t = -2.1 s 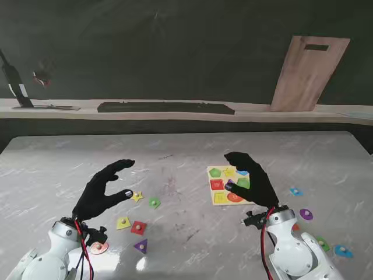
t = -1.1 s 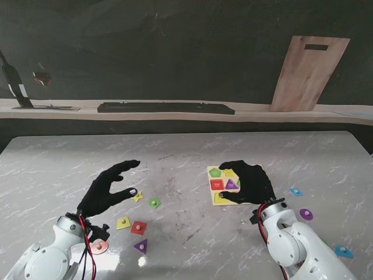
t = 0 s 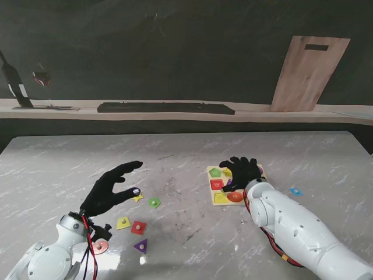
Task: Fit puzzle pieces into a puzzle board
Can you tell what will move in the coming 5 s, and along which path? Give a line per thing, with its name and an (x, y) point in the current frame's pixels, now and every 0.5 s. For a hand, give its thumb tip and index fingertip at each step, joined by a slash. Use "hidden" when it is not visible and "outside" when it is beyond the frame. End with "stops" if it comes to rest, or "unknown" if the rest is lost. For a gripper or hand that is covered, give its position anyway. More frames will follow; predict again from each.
wooden shape puzzle board: (238, 184) (238, 184) (229, 188) (219, 201) (216, 208) (216, 209) (216, 209) (216, 209) (215, 210) (212, 212) (210, 215)
left hand: (139, 191)/(142, 163) (140, 190)/(143, 163) (140, 188)/(143, 163) (140, 187)/(143, 163) (145, 190)/(148, 165) (161, 196)/(163, 173) (182, 207)/(182, 185) (190, 216)/(190, 195) (190, 215)/(191, 196) (184, 215)/(188, 198) (177, 215)/(184, 199)
right hand: (222, 190)/(220, 166) (217, 193)/(213, 171) (207, 199)/(200, 179) (191, 217)/(189, 193) (186, 214)/(187, 191) (199, 200)/(199, 176) (230, 197)/(225, 172) (245, 207)/(239, 184) (245, 212)/(239, 195) (240, 217)/(234, 202) (234, 221)/(229, 210)

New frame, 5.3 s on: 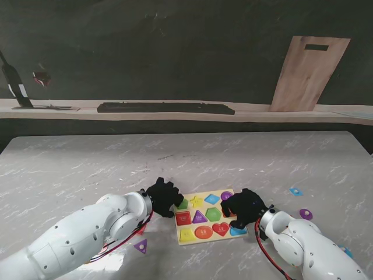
wooden shape puzzle board: (208, 216) (202, 219) (198, 220) (194, 220) stops
left hand: (173, 215)/(181, 200) (169, 215)/(176, 200) (166, 216)/(173, 201) (163, 215)/(170, 200) (164, 214)/(169, 200) (166, 211)/(168, 199) (165, 204)/(163, 187) (162, 195)/(157, 174) (160, 191)/(154, 169) (160, 188)/(154, 167) (158, 187)/(152, 166)
right hand: (231, 224)/(226, 214) (224, 227)/(219, 218) (220, 229)/(214, 221) (215, 228)/(210, 221) (213, 225)/(209, 219) (212, 222)/(210, 215) (219, 215)/(214, 199) (238, 217)/(233, 198) (264, 229)/(262, 214) (284, 243)/(288, 232) (291, 250)/(299, 241)

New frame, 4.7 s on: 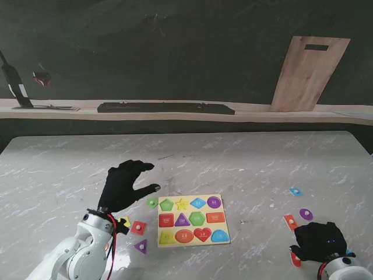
red heart piece: (298, 258) (298, 258) (298, 258) (298, 259) (297, 259) (292, 254) (282, 245) (278, 242) stops
right hand: (291, 248)/(298, 238) (292, 252)/(300, 243) (291, 253)/(300, 246) (291, 255)/(299, 248) (292, 257)/(297, 249) (290, 255)/(290, 245) (284, 249)/(275, 236) (280, 245)/(266, 229) (279, 243)/(268, 229) (281, 243)/(274, 229) (282, 244)/(274, 231)

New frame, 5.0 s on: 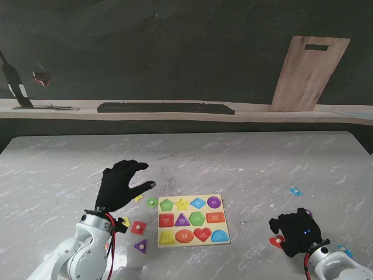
red heart piece: (277, 242) (277, 242) (277, 242) (275, 240) (259, 233) (234, 226) (221, 229) (207, 233) (202, 234) stops
right hand: (282, 244)/(274, 231) (280, 244)/(274, 233) (280, 244)/(275, 236) (276, 241)/(274, 235) (261, 233)/(258, 227) (235, 226)/(233, 220) (222, 228)/(220, 223) (209, 231)/(207, 226) (204, 232)/(202, 228) stops

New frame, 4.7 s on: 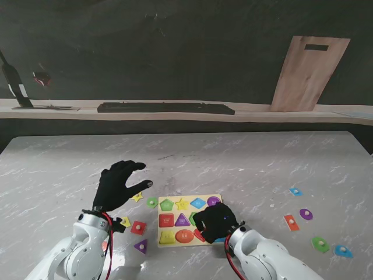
left hand: (152, 183)/(145, 166) (152, 184)/(145, 166) (152, 184)/(145, 166) (152, 184)/(145, 166) (154, 185)/(147, 168) (156, 186)/(149, 169) (157, 186)/(151, 169) stops
right hand: (202, 233)/(200, 229) (203, 235)/(199, 229) (211, 235)/(204, 220) (226, 228)/(219, 209) (283, 226)/(279, 210) (319, 235)/(318, 220) (339, 244)/(340, 228) (342, 247)/(343, 234) (341, 250)/(343, 240) (339, 251)/(340, 243) (339, 252)/(341, 245)

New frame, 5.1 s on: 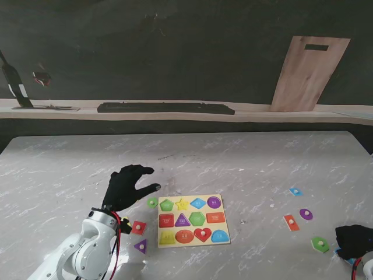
blue semicircle piece: (345, 256) (345, 256) (346, 256) (345, 256) (343, 256) (343, 251) (301, 232) (254, 215) (233, 221) (223, 232) (220, 236)
right hand: (339, 253)/(341, 245) (335, 245)/(342, 240) (338, 251)/(344, 246) (341, 254)/(346, 247) (342, 255)/(345, 249) (343, 251)/(346, 245) (300, 232)/(301, 226) (252, 214)/(252, 209) (232, 219)/(231, 214) (224, 230)/(224, 225) (220, 233)/(221, 228)

